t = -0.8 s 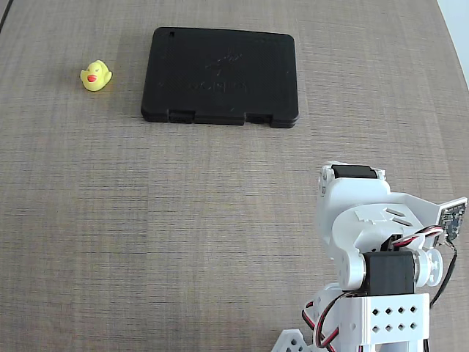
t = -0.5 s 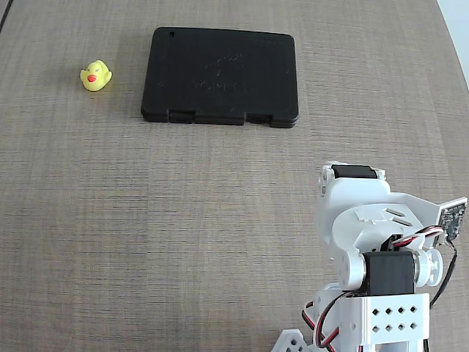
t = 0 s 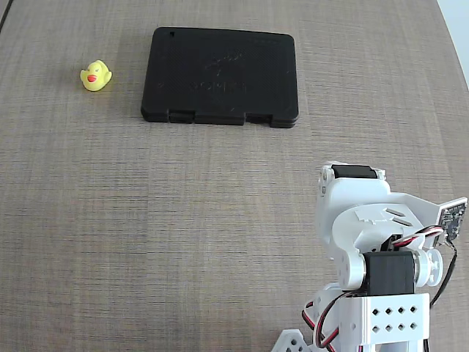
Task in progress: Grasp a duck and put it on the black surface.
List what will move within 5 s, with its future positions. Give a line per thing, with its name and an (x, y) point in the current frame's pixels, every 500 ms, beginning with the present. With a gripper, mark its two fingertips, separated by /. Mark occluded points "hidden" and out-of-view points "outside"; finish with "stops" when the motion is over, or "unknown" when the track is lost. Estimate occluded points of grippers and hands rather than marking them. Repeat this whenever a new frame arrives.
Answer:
gripper: (327, 174)/(327, 173) (327, 174)/(327, 173) (328, 174)/(328, 173) (253, 101)/(245, 60) (135, 93)/(116, 57) (107, 95)/(87, 63) (96, 96)/(77, 64) (94, 98)/(76, 67) (99, 91)/(82, 61) (99, 91)/(92, 80) (97, 88)/(95, 84)

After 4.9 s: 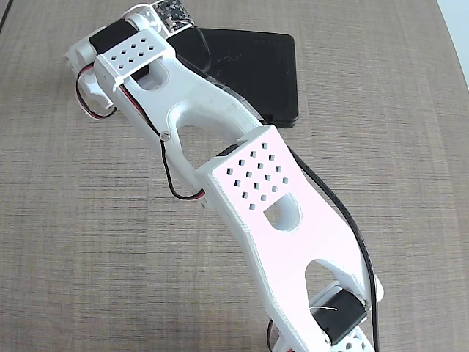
gripper: (97, 88)/(95, 84) (109, 81)/(107, 78) (200, 11)/(199, 7) (215, 59)/(214, 56) (216, 63)/(215, 59) (223, 48)/(216, 18) (278, 17)/outside (330, 134)/(330, 132) (331, 176)/(331, 176) (327, 189)/(327, 189) (319, 190)/(319, 190)

